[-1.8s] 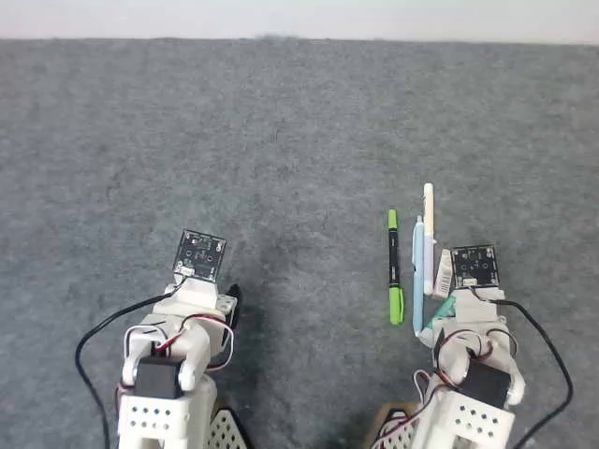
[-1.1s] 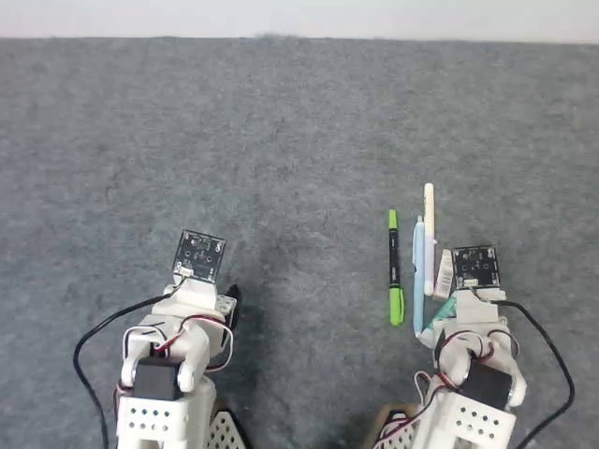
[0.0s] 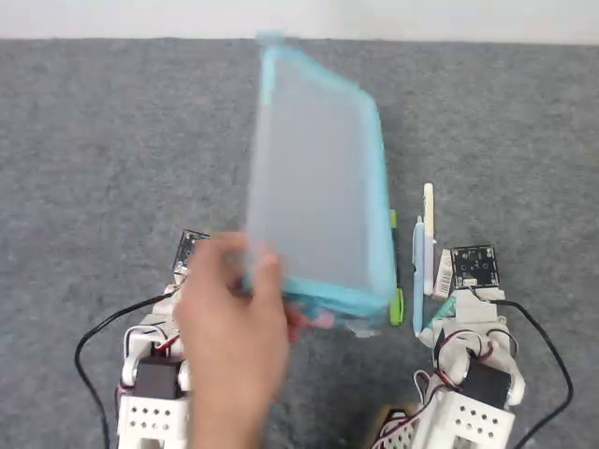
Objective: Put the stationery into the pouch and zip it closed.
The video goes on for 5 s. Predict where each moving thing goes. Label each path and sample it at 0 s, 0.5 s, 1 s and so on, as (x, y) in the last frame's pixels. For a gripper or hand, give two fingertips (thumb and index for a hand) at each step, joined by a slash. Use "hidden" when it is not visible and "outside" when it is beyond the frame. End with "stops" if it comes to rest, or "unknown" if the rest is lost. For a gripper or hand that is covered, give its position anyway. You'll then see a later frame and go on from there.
blue mesh zipper pouch: (318, 185) (312, 237) stops
green and white glue stick: (444, 318) (444, 318) (444, 318) (444, 318) (444, 318) (444, 318) (444, 318) (444, 318) (457, 330) (462, 335) (462, 334)
right gripper: (458, 303)/(467, 304) (458, 303)/(467, 304) (458, 303)/(467, 304) (458, 303)/(467, 304) (461, 297)/(470, 298) (467, 286)/(476, 286) (487, 248)/(496, 248) (455, 257)/(467, 256) (452, 275)/(469, 277) (469, 290)/(491, 294) (478, 303)/(501, 310)
hand on the left: (269, 254)/(255, 240) (137, 253)/(116, 218) outside outside outside outside outside outside outside outside outside

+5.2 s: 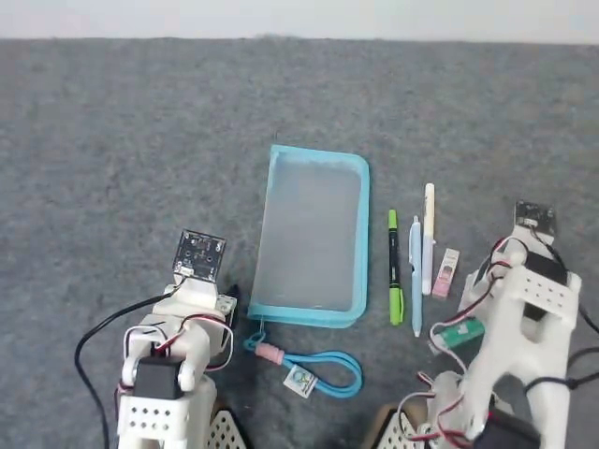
pink eraser: (446, 273) (446, 273) (446, 273) (446, 273) (446, 273) (446, 273) (446, 273) (446, 273) (446, 273) (446, 273) (457, 272)
green and white glue stick: (462, 333) (492, 326) (516, 321) hidden hidden hidden hidden (595, 301) stops
right gripper: (475, 309)/(499, 317) (495, 310)/(514, 320) (512, 310)/(529, 320) (522, 300)/(541, 306) (530, 307)/(549, 311) (563, 308)/(580, 310) (582, 302)/(595, 304) (573, 291)/(597, 296) (465, 267)/(495, 270) (436, 266)/(466, 269) (450, 267)/(468, 271)

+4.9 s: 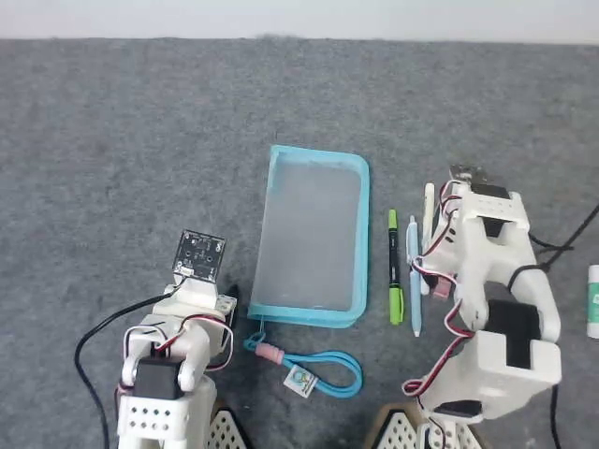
pink eraser: (446, 273) (502, 267) hidden hidden (457, 268) (457, 268) (457, 268) (457, 268) (457, 268) (457, 268) hidden
green and white glue stick: (595, 301) hidden (595, 301) (595, 301) (595, 301) hidden hidden hidden (470, 245) (477, 246) hidden
right gripper: (439, 268)/(457, 272) (495, 263)/(512, 268) (560, 273)/(576, 280) (526, 268)/(548, 274) (491, 262)/(520, 268) (559, 289)/(576, 293) (583, 295)/(597, 298) (520, 268)/(538, 269) (459, 243)/(480, 240) (451, 237)/(482, 234) (413, 242)/(441, 240)

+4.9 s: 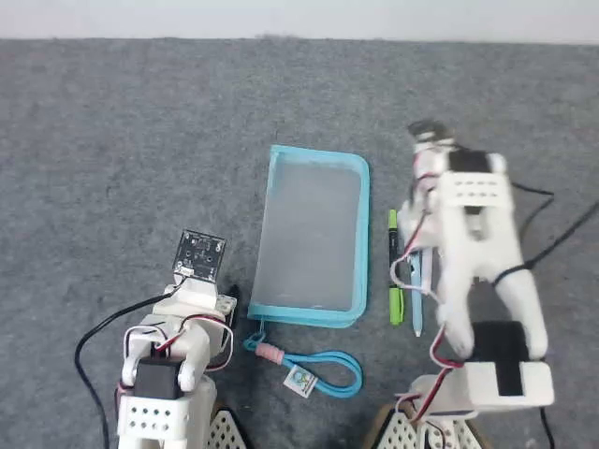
light blue pen: (416, 276) (416, 276) (415, 276) (410, 278) (427, 256) (526, 256) (596, 263) (595, 271) (593, 278) stops
right gripper: (415, 240)/(443, 239) (407, 250)/(434, 247) (402, 259)/(425, 256) (402, 265)/(416, 263) (420, 241)/(433, 239) (519, 244)/(529, 243) (589, 253)/(597, 252) (577, 245)/(592, 245) (527, 216)/(550, 218) (402, 239)/(425, 236) (386, 254)/(408, 249)

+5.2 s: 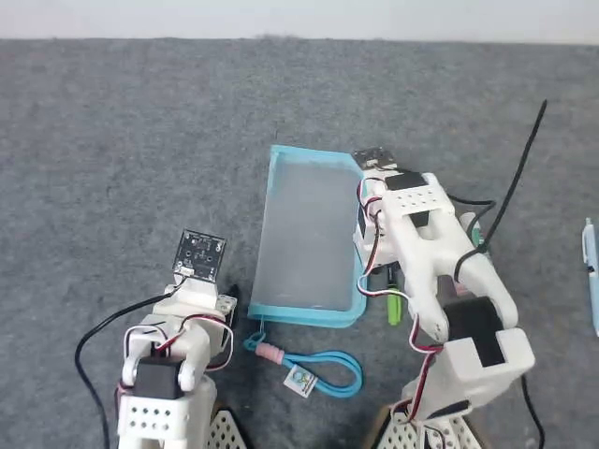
green and black marker: (392, 268) (395, 268) (401, 269) (436, 251) (525, 248) (569, 261) (573, 261) hidden (574, 275) stops
right gripper: (379, 260)/(402, 254) (388, 260)/(411, 254) (394, 267)/(405, 264) (430, 246)/(442, 244) (519, 244)/(531, 242) (563, 257)/(575, 255) (567, 258)/(583, 256) (546, 254)/(568, 253) (489, 242)/(513, 241) (466, 243)/(489, 241) (425, 239)/(449, 233)

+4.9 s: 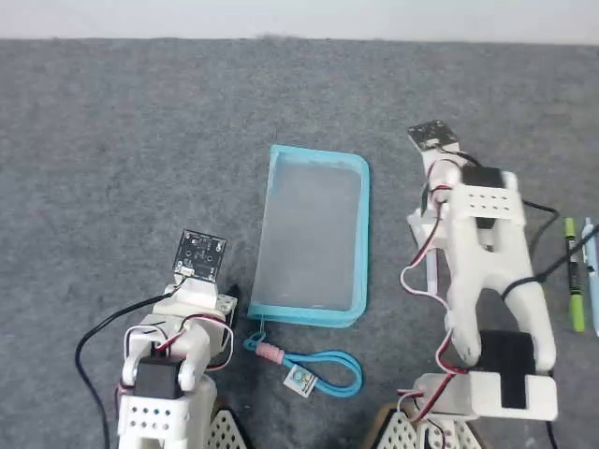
cream and lilac pen: (431, 239) (431, 239) (428, 234) (468, 230) (551, 255) (556, 258) (560, 259) hidden hidden hidden hidden
green and white glue stick: (477, 246) hidden hidden hidden (477, 246) (477, 246) (477, 246) (479, 246) (486, 247) (503, 253) (526, 263)
right gripper: (427, 238)/(450, 232) (419, 245)/(442, 239) (422, 244)/(437, 240) (464, 242)/(476, 239) (546, 265)/(558, 263) (551, 266)/(568, 263) (519, 249)/(542, 245) (477, 239)/(503, 234) (476, 248)/(499, 244) (492, 248)/(512, 247) (508, 242)/(531, 241)

